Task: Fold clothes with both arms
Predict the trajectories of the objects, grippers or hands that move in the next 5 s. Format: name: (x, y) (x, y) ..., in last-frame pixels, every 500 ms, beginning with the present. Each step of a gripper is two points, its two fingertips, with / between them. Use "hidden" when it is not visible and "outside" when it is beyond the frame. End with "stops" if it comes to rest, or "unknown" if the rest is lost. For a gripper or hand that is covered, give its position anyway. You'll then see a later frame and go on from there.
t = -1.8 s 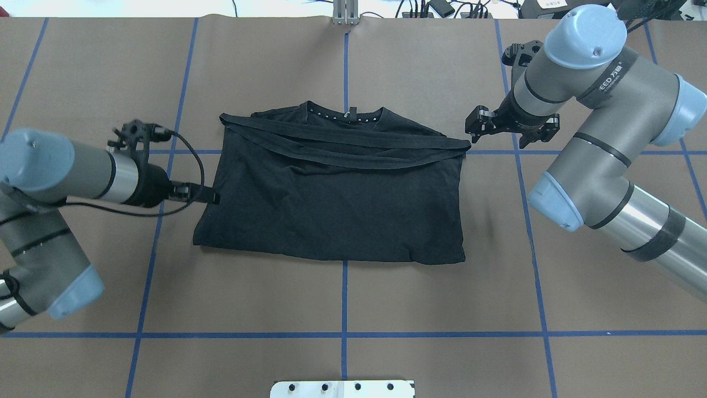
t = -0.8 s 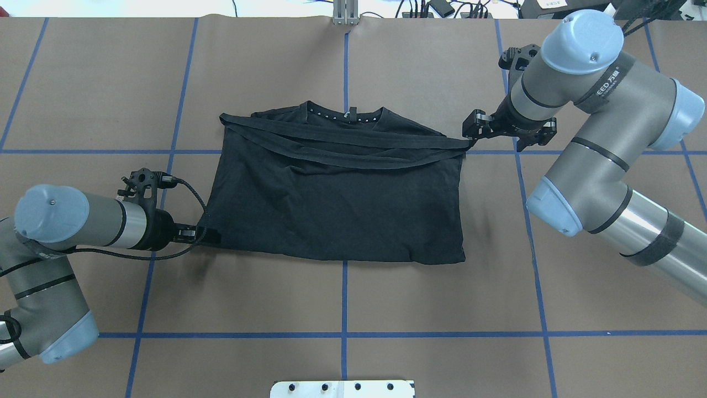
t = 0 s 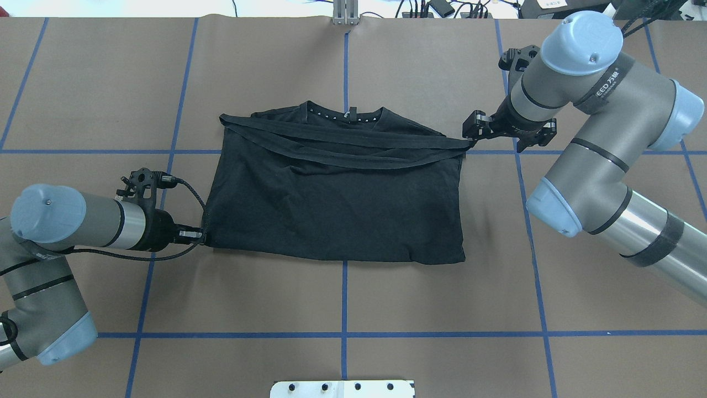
black t-shirt: (339, 187) (322, 189) (286, 179) (267, 159) (263, 153) stops
robot's left gripper: (209, 239)/(210, 239) (188, 222)/(190, 222) (153, 150)/(154, 150) (166, 83)/(168, 84) (167, 54)/(181, 61) (132, 55)/(162, 70) (122, 66)/(152, 80) (120, 70)/(150, 84) stops
robot's right gripper: (472, 145)/(515, 149) (464, 151)/(508, 155) (458, 157)/(501, 161) (455, 160)/(499, 163) (451, 164)/(495, 167) (422, 175)/(465, 181) (365, 176)/(403, 189) (344, 194)/(378, 209) (339, 204)/(368, 216) (340, 206)/(360, 214) (341, 207)/(357, 213)

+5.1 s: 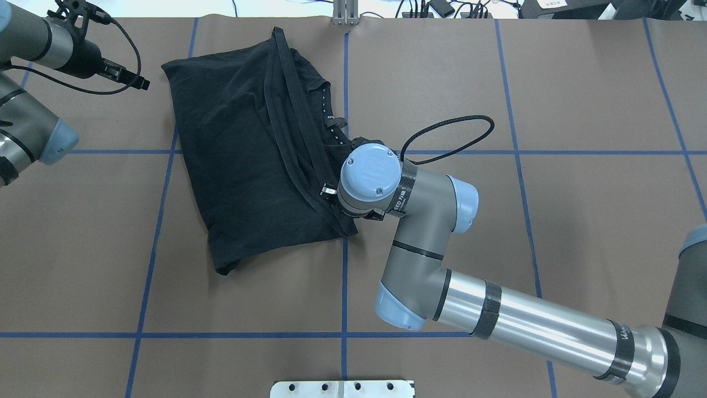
black t-shirt: (263, 153) (263, 153) (263, 153) (263, 153) (263, 153) (263, 153) (263, 153) (263, 153) (266, 164) (271, 175) (276, 182)
robot's right gripper: (343, 208)/(354, 212) (349, 210)/(349, 210) (350, 207)/(352, 207) (340, 201)/(364, 209) (333, 202)/(369, 213) (337, 203)/(365, 213) (337, 204)/(361, 212) (346, 207)/(348, 208) (343, 216)/(344, 216) (344, 253)/(345, 253) (338, 244)/(355, 248)

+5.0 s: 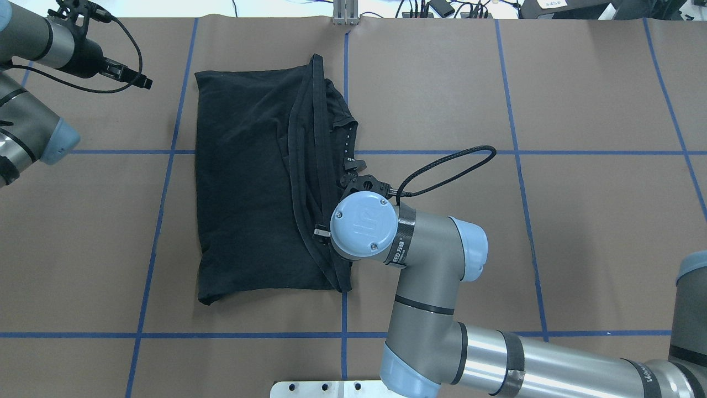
black t-shirt: (276, 182) (276, 182) (276, 182) (276, 182) (276, 182) (276, 182) (277, 183) (282, 188) (288, 193) (290, 196) (292, 197)
robot's right gripper: (338, 244)/(355, 248) (314, 239)/(357, 238) (299, 258)/(336, 244) (300, 253)/(322, 240) (310, 244)/(319, 238) (311, 243)/(316, 239) (312, 242)/(312, 242) (318, 228)/(318, 228) (365, 239)/(366, 239) (370, 263)/(378, 260) (358, 250)/(394, 242)

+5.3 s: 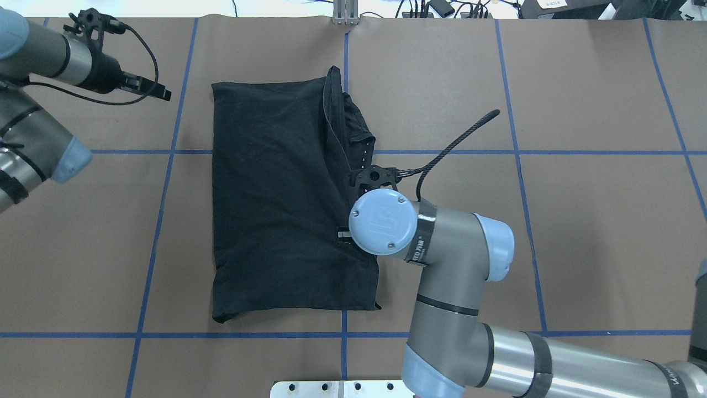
robot's left gripper: (139, 88)/(169, 97) (158, 154)/(189, 155) (185, 230)/(217, 223) (200, 290)/(231, 273) (211, 312)/(240, 291) (221, 308)/(237, 297) (225, 311)/(236, 304) (232, 308)/(232, 308) stops
robot's right gripper: (354, 239)/(397, 235) (372, 239)/(416, 245) (374, 237)/(417, 249) (374, 237)/(416, 249) (373, 237)/(415, 249) (373, 237)/(415, 249) (373, 237)/(415, 250) (363, 232)/(403, 245) (348, 227)/(385, 240) (352, 237)/(384, 248) (357, 242)/(379, 249)

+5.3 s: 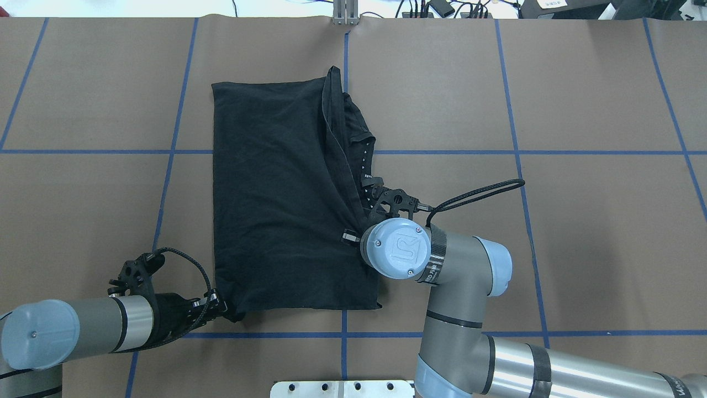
black t-shirt: (293, 198) (295, 200) (317, 225) (333, 259) (339, 245) (340, 227) (340, 209) (340, 194) (339, 187) (338, 180) (339, 178)
robot's left gripper: (233, 308)/(234, 308) (235, 309)/(235, 308) (245, 327)/(246, 326) (257, 350)/(257, 350) (250, 323)/(250, 322) (260, 281)/(260, 280) (273, 231)/(273, 230) (270, 186)/(270, 186) (269, 153)/(270, 153) (263, 136)/(264, 135) (257, 133)/(271, 128)
robot's right gripper: (364, 244)/(372, 247) (368, 245)/(369, 245) (388, 277)/(390, 278) (405, 308)/(407, 309) (421, 281)/(422, 282) (426, 253)/(427, 254) (408, 215)/(409, 216) (402, 181)/(403, 181) (393, 159)/(394, 159) (396, 149)/(397, 150) (396, 141)/(398, 142)

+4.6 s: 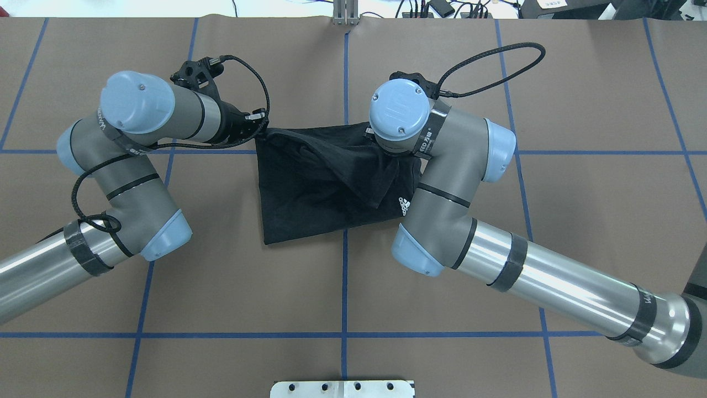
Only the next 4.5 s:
black t-shirt: (338, 179) (339, 178) (340, 177) (340, 176) (340, 176) (340, 176) (347, 161) (359, 137) stops
robot's left gripper: (263, 135)/(264, 134) (254, 132)/(273, 126) (232, 121)/(268, 112) (222, 125)/(259, 117) (222, 126)/(259, 118) (222, 125)/(259, 117) (223, 126)/(260, 118) (220, 127)/(257, 119) (219, 129)/(256, 120) (215, 130)/(253, 122)
robot's right gripper: (396, 148)/(397, 149) (397, 139)/(399, 140) (378, 114)/(411, 126) (341, 147)/(382, 160) (329, 180)/(345, 185) (333, 169)/(333, 169) (354, 138)/(354, 138) (373, 98)/(373, 98) (376, 84)/(376, 84) (384, 79)/(384, 79)

